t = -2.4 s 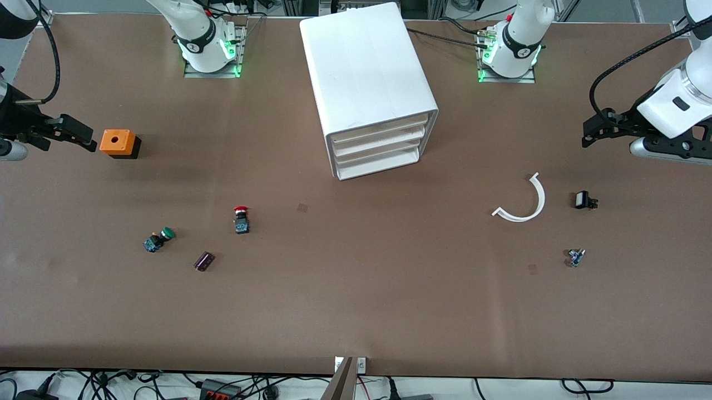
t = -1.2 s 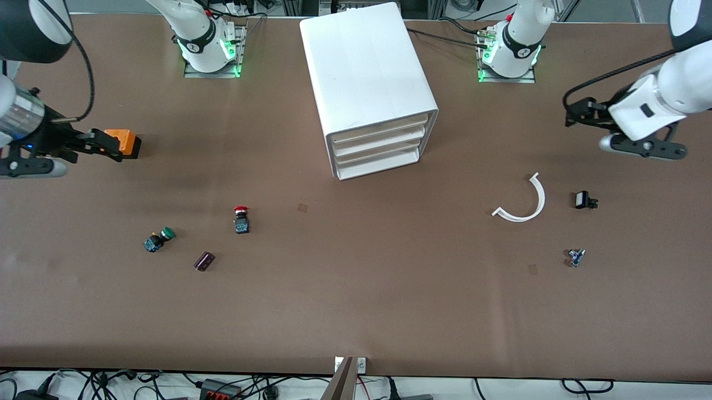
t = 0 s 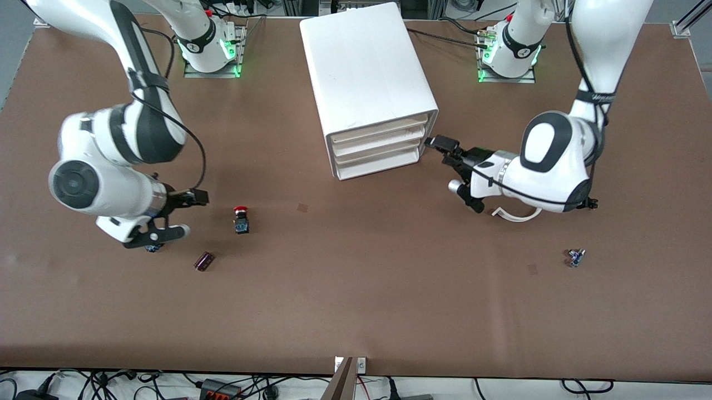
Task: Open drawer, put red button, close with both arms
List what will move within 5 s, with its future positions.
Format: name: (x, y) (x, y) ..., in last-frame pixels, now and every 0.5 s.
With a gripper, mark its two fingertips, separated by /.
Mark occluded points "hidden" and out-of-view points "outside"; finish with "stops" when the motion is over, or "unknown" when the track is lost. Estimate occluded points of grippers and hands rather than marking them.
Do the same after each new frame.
white plastic drawer: (372, 93) (372, 93) (372, 94) (374, 116) (377, 137) (379, 157) stops
robot's left gripper: (426, 142)/(442, 159) (400, 142)/(410, 157) (396, 131)/(403, 144) (394, 132)/(394, 134) (395, 157)/(395, 159) (406, 188)/(408, 196) (436, 194)/(448, 215) (492, 189)/(517, 210) (563, 211)/(602, 231) (565, 221)/(603, 235) (560, 221)/(598, 232)
robot's right gripper: (166, 209)/(201, 202) (206, 226)/(237, 218) (223, 228)/(252, 219) (226, 226)/(253, 218) (235, 226)/(247, 222) (238, 239)/(252, 234) (300, 213)/(313, 206) (350, 190)/(363, 182) (372, 182)/(384, 174) (375, 179)/(387, 171) (375, 181)/(389, 173)

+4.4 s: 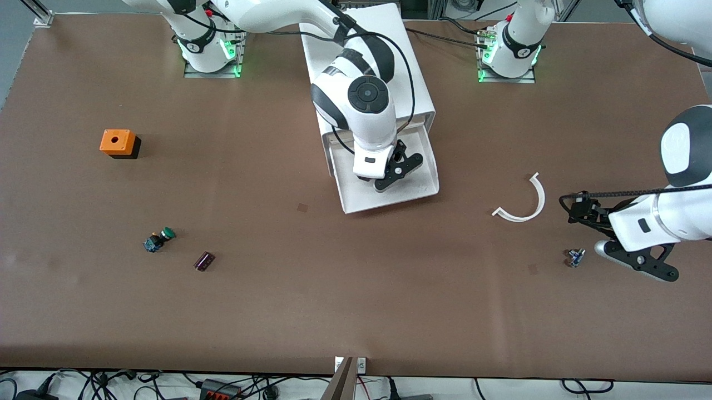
white plastic drawer: (382, 159) (382, 159) (382, 159) (382, 159) (382, 159) (382, 159) (381, 156) (379, 143) (375, 122) (371, 100) (370, 94)
robot's left gripper: (570, 220)/(609, 236) (560, 221)/(599, 233) (553, 220)/(591, 230) (526, 219)/(562, 224) (446, 231)/(481, 231) (395, 237)/(427, 234) (376, 219)/(406, 211) (373, 195)/(402, 188) (368, 173)/(397, 167) (369, 159)/(398, 153) (369, 150)/(398, 145)
robot's right gripper: (376, 178)/(387, 171) (376, 180)/(388, 173) (367, 187)/(396, 174) (297, 198)/(335, 190) (218, 203)/(258, 197) (161, 213)/(202, 210) (109, 207)/(152, 208) (38, 187)/(81, 190) (45, 181)/(88, 182) (50, 161)/(93, 162) (53, 152)/(96, 153)

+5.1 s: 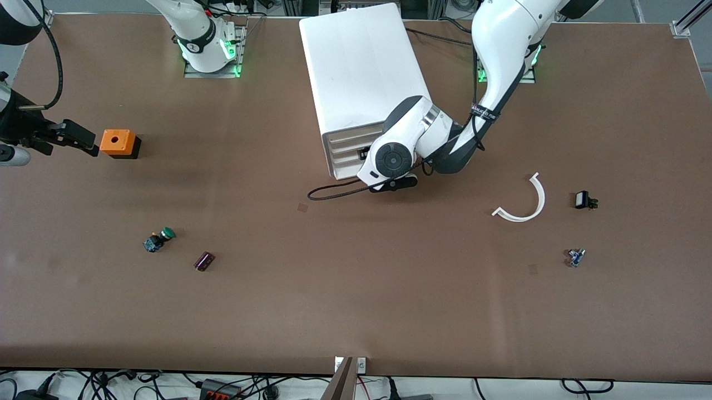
robot's left gripper: (369, 150)/(398, 145) (380, 168)/(410, 161) (440, 197)/(476, 195) (505, 181)/(547, 182) (576, 147)/(618, 155) (582, 151)/(625, 159) (591, 150)/(636, 157) (590, 143)/(636, 150) (585, 135)/(632, 141) (588, 132)/(635, 138) (588, 129)/(635, 135)

